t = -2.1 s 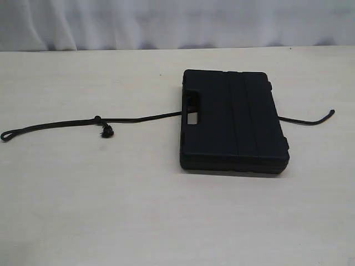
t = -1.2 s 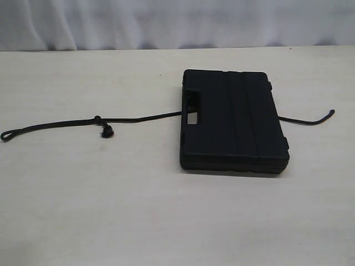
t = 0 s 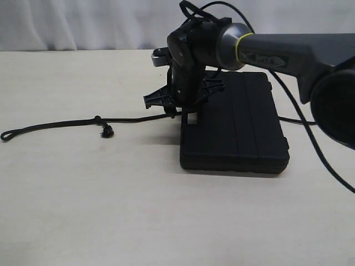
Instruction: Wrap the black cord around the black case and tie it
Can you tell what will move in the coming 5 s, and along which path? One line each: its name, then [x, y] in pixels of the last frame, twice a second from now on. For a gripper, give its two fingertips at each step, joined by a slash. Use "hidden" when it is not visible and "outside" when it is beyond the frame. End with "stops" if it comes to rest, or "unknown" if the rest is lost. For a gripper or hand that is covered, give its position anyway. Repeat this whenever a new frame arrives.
black plastic case: [234, 121] [234, 121] [238, 116] [244, 106] [249, 91] [236, 88] [239, 86] [241, 89] [238, 89] stops
black cord: [142, 119] [141, 119] [135, 121] [124, 121] [114, 122] [95, 124] stops
robot's right gripper: [170, 115]/[191, 110] [176, 122]/[187, 119] [180, 114]/[188, 112] [198, 68]/[210, 66] [230, 46]/[241, 47] [225, 33]/[235, 35] [237, 41]/[247, 41] [236, 47]/[247, 45] [229, 49]/[240, 45] stops

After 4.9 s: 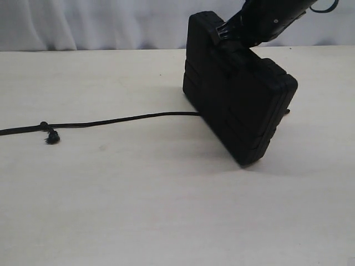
black cord: [96, 124] [96, 124] [96, 124] [96, 124] [117, 126] [149, 131] [162, 139] [162, 139] [168, 136] [178, 131] [178, 111]
robot's left gripper: outside outside [44, 119]/[62, 129] [34, 115]/[42, 133] [43, 132]/[43, 134] [128, 147]/[136, 144] [110, 118]/[120, 127] [122, 128]/[110, 143] [136, 140]/[124, 154] [134, 142]/[134, 146] [144, 104]/[145, 108]

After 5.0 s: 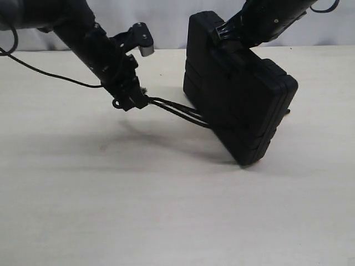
black cord: [177, 109] [175, 84] [181, 80] [199, 80] [215, 81] [216, 85] [215, 89] stops
robot's left gripper: [142, 103]/[144, 107] [125, 66]/[127, 69] [134, 65]/[137, 68] [165, 62]/[168, 66] [211, 63]/[214, 68] [222, 61]/[225, 67] [219, 58]/[228, 77] [182, 81]/[189, 98] [206, 84]/[207, 85] [216, 81]/[217, 82] [214, 86]/[214, 87]
robot's right gripper: [230, 51]/[241, 48] [230, 51]/[241, 48] [229, 52]/[240, 48] [228, 52]/[240, 49] [227, 52]/[238, 49] [228, 53]/[239, 50] [228, 53]/[239, 50] [225, 54]/[236, 51] [225, 54]/[236, 51] [224, 55]/[235, 52] [210, 72]/[235, 64]

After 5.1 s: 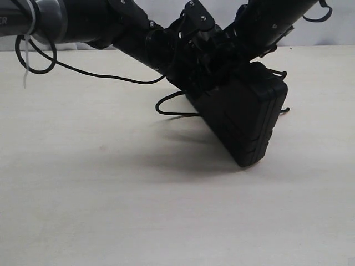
black plastic case: [234, 91] [229, 93] [226, 96] [224, 100] [219, 101] [210, 108] [199, 122] [194, 127] stops
black cord: [216, 90] [223, 93] [225, 94] [224, 98] [224, 98] [210, 102] [179, 116] [166, 122] [171, 113] [176, 107] [177, 104]
robot's left gripper: [214, 86]/[214, 87] [209, 84]/[210, 85] [204, 81]/[204, 82] [205, 77]/[206, 77] [201, 78]/[201, 78] [154, 48]/[154, 49] [136, 83]/[151, 101] [153, 96]/[170, 110] [177, 98]/[178, 99] [192, 47]/[192, 48] [181, 51]/[188, 66]
robot's right gripper: [210, 71]/[235, 63] [209, 77]/[233, 68] [201, 84]/[222, 75] [206, 74]/[224, 59] [234, 104]/[249, 82] [226, 101]/[238, 85] [220, 102]/[235, 85] [214, 82]/[234, 70] [214, 82]/[233, 70] [214, 83]/[233, 70] [226, 84]/[247, 72]

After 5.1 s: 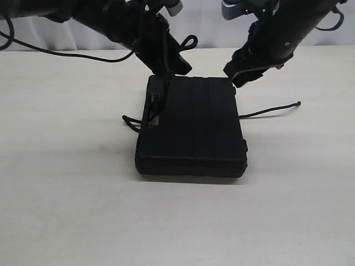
black plastic case: [191, 126] [191, 126] [191, 126] [191, 126] [191, 126] [192, 127] [214, 123] [231, 121] stops
black cord: [177, 103] [180, 112] [176, 121] [176, 122] [176, 122] [185, 123] [210, 119] [219, 128] [205, 140] [200, 141] [200, 141]
robot's left gripper: [180, 51]/[189, 71] [227, 66]/[228, 93] [161, 69]/[163, 94] [141, 83]/[138, 99] [166, 109]/[155, 123] [177, 109]/[167, 125] [179, 106]/[171, 121] [206, 85]/[206, 85] [192, 106]/[187, 125] [163, 64]/[170, 75] [165, 111]/[179, 119]
robot's right gripper: [234, 84]/[256, 72] [274, 80]/[299, 78] [267, 76]/[291, 75] [266, 74]/[290, 74] [277, 93]/[302, 91] [260, 102]/[275, 115] [260, 86]/[261, 87] [284, 43]/[286, 44] [287, 53]/[288, 53] [286, 53]/[288, 54] [284, 55]/[286, 56]

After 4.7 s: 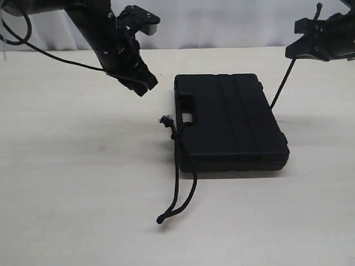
black cord: [200, 141] [200, 141] [214, 125] [219, 124] [208, 141] [208, 141] [207, 141] [211, 145] [223, 131] [247, 89] [245, 97]
robot's left gripper: [136, 87]/[144, 94] [166, 124]/[186, 135] [203, 127]/[205, 127] [216, 88]/[229, 84] [200, 71]/[222, 73] [185, 116]/[166, 129] [217, 128]/[191, 140] [209, 136]/[189, 145] [211, 127]/[210, 128] [220, 80]/[221, 81] [214, 94]/[215, 95]

